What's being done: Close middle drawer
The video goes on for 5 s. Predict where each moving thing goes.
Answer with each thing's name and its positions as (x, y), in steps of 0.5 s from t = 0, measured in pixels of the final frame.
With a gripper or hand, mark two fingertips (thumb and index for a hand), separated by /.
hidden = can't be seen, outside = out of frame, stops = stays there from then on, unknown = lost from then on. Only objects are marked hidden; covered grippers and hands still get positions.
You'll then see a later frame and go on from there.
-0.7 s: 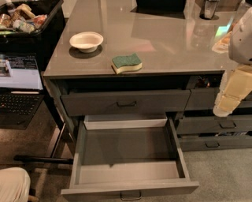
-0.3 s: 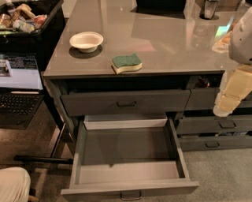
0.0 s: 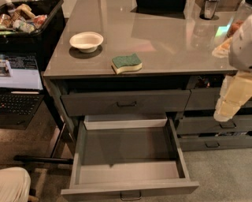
robot gripper: (213, 54)/(219, 120) (212, 83)/(221, 149) (208, 112)/(216, 175) (204, 133)/(210, 192) (203, 135)/(209, 195) (201, 156)/(207, 200) (197, 178)/(201, 200) (192, 195)/(192, 200) (184, 197)/(185, 200) (177, 194)/(178, 198) (172, 191)/(173, 195)

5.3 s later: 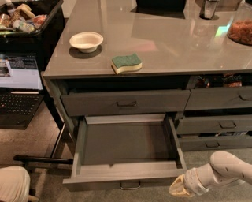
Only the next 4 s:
gray drawer with metal handle: (128, 151) (128, 148) (128, 140) (127, 132) (127, 125) (127, 125) (127, 125) (127, 124) (126, 121)
robot gripper: (170, 190)/(171, 193) (162, 178)/(167, 196) (160, 165)/(171, 200) (160, 158)/(169, 199) (155, 151)/(162, 190) (154, 148)/(157, 175) (152, 146)/(152, 161) (150, 142)/(151, 148) (148, 133)/(147, 143)
human hand: outside outside (9, 196)/(36, 192) (13, 191)/(38, 187) outside outside outside outside outside

